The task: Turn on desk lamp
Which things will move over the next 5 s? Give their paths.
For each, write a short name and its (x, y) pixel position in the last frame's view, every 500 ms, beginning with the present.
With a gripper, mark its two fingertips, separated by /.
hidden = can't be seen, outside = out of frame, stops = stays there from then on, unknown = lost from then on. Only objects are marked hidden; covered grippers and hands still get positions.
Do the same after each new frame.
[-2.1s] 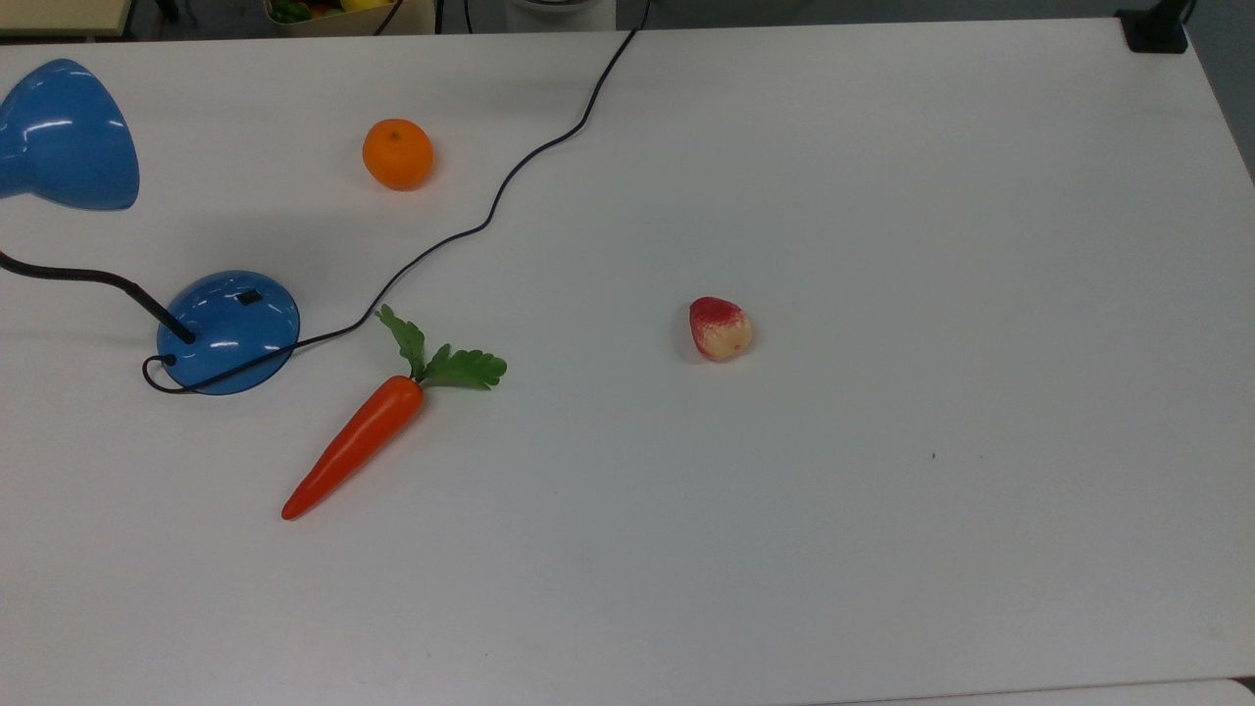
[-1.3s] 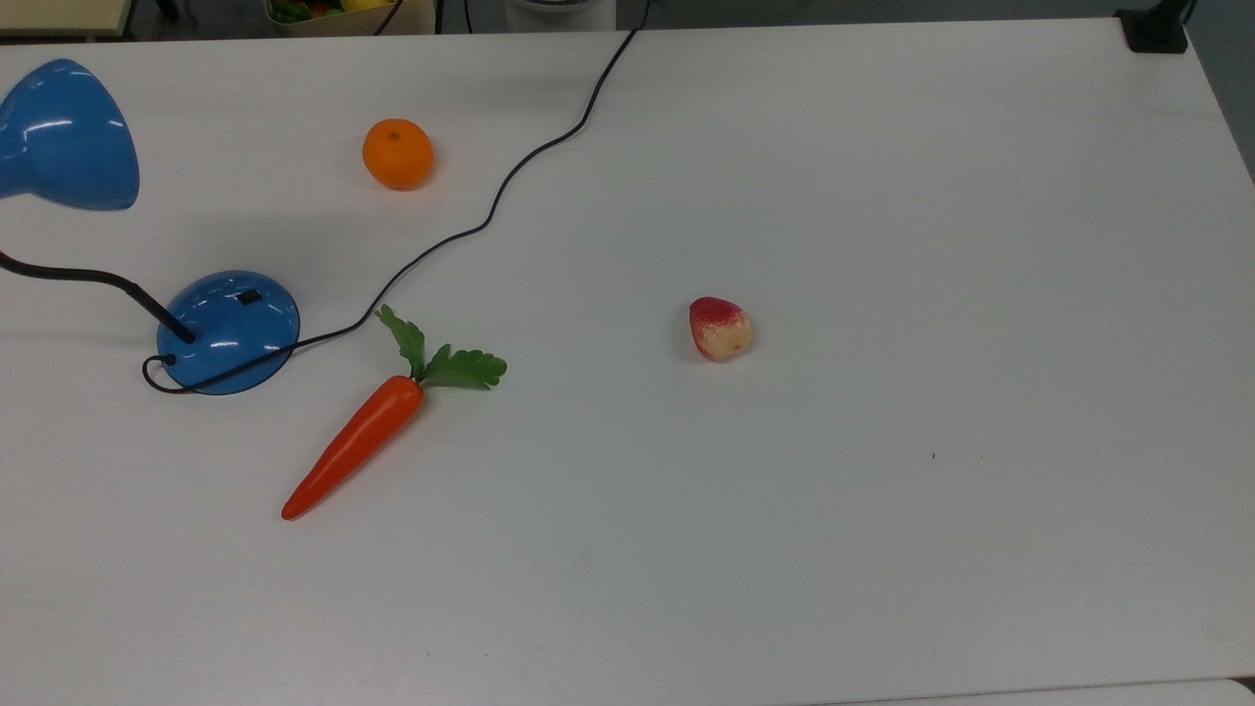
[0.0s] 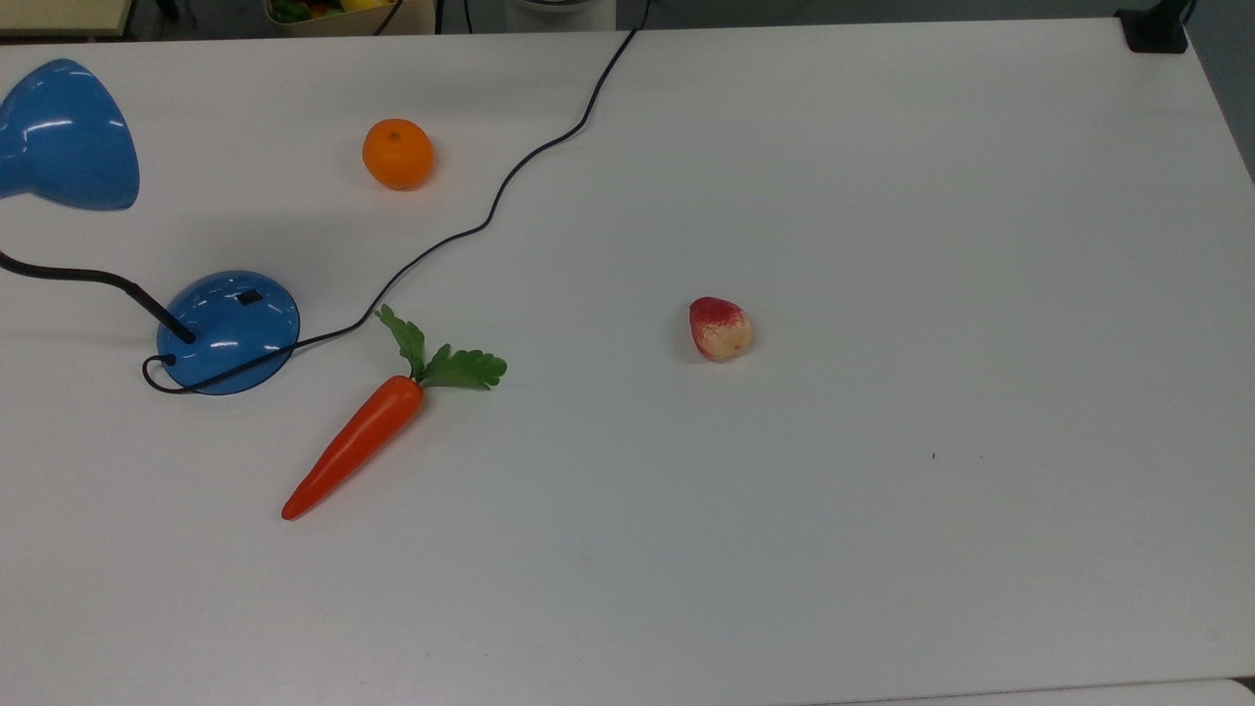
gripper: outside (315, 22)/(316, 22) (302, 57)/(302, 57) (310, 98)/(311, 98) (297, 131)/(298, 132) (286, 170)/(287, 170) (290, 195)/(291, 195) (280, 225)/(280, 225) (263, 257)/(264, 258) (261, 287)/(261, 287) (259, 299)/(259, 299)

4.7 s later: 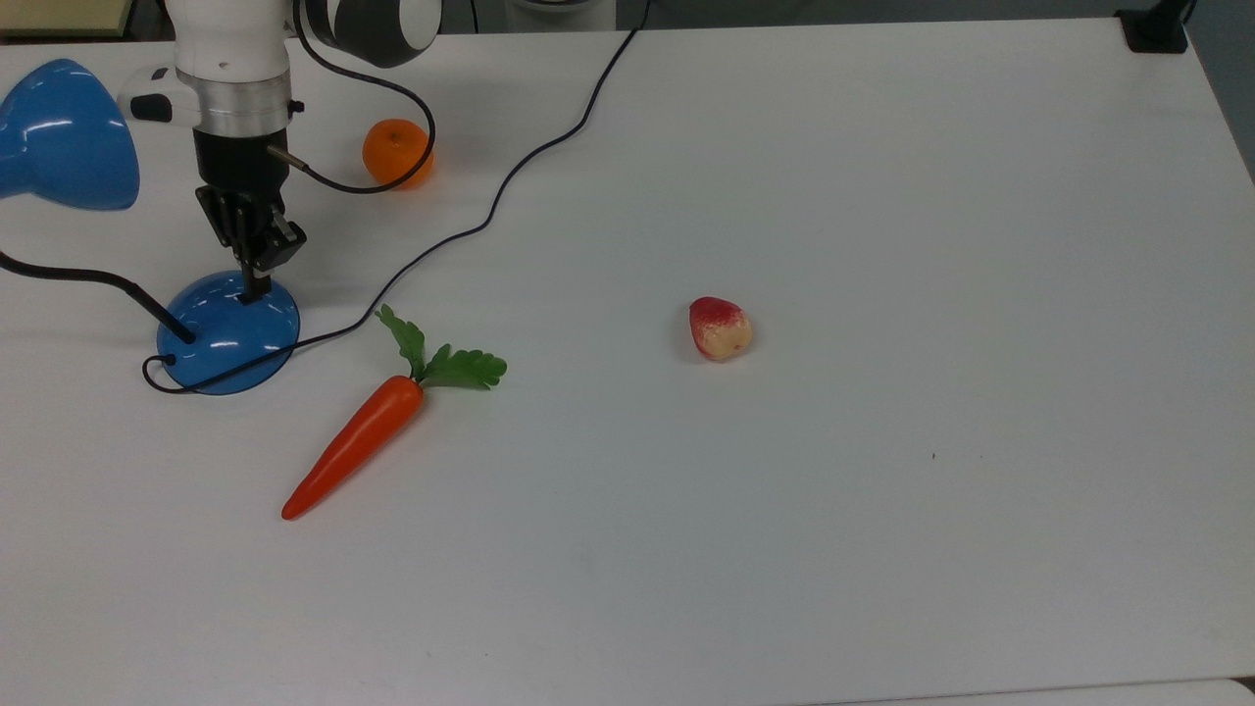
gripper: (259, 293)/(260, 294) (259, 304)/(259, 305) (248, 302)/(249, 303) (239, 298)/(239, 299) (237, 297)/(238, 297) (232, 299)/(232, 300) (229, 301)/(230, 302) (231, 302)/(231, 302) (239, 305)/(239, 305) (261, 296)/(262, 297) (263, 293)/(263, 294)

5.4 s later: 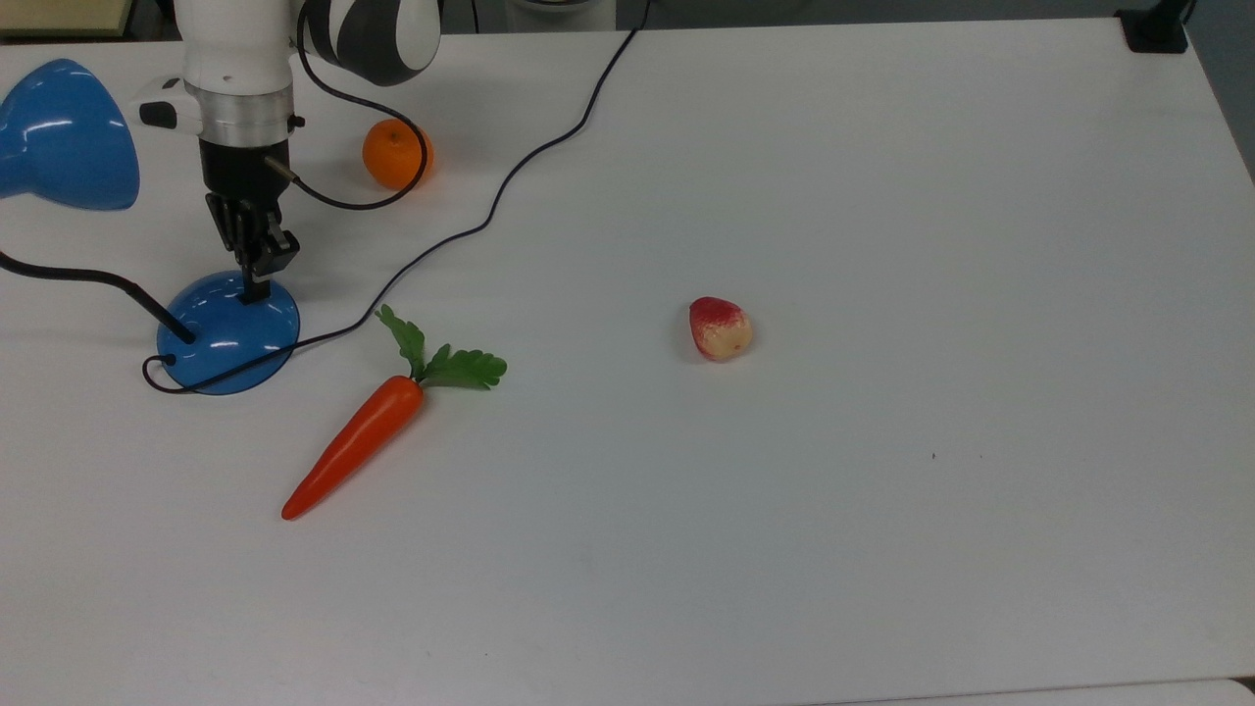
blue desk lamp: (141, 235) (141, 235) (141, 235) (138, 237) (134, 240) (130, 244) (124, 252) (116, 262) stops
gripper: (259, 297)/(259, 298) (257, 298)/(258, 298) (256, 298)/(256, 299) (252, 299)/(252, 299) (244, 304)/(245, 304) (239, 305)/(240, 306) (230, 313)/(231, 313) (219, 327)/(220, 327) stops

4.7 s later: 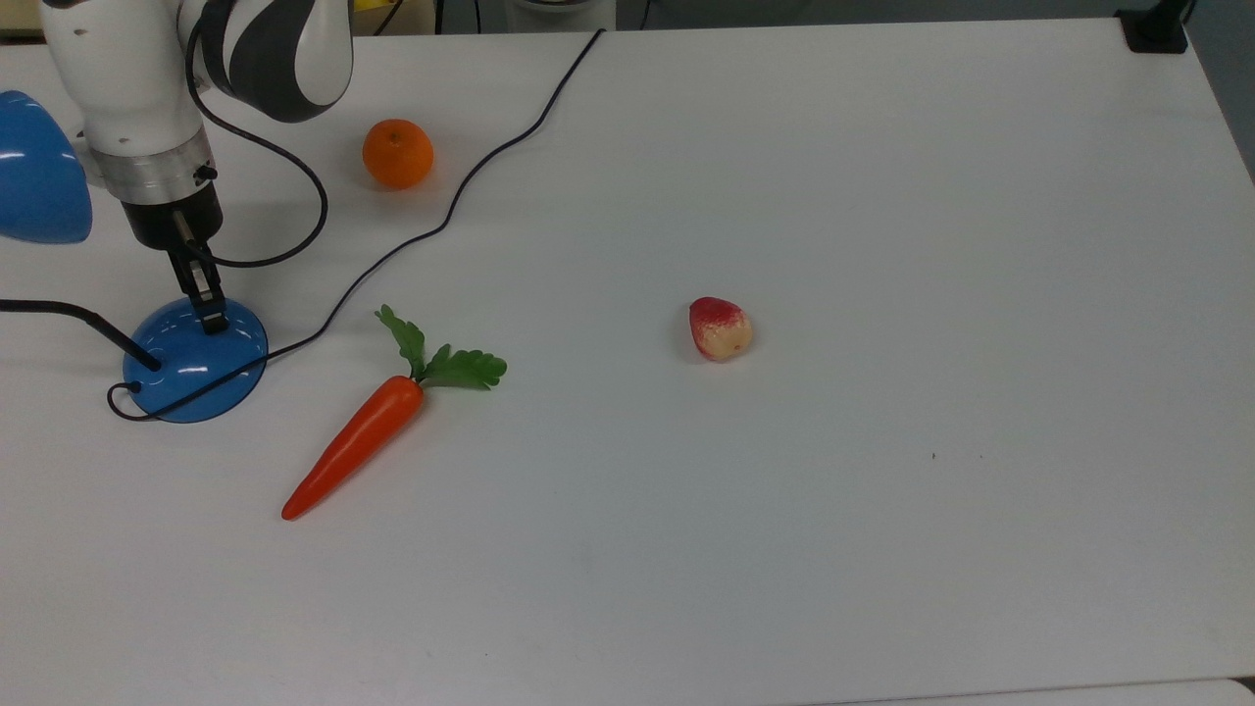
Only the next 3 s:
gripper: (217, 329)/(217, 330) (215, 330)/(215, 331) (221, 320)/(221, 321) (230, 289)/(230, 290) (302, 247)/(303, 248) (400, 175)/(445, 194) (417, 129)/(506, 141)

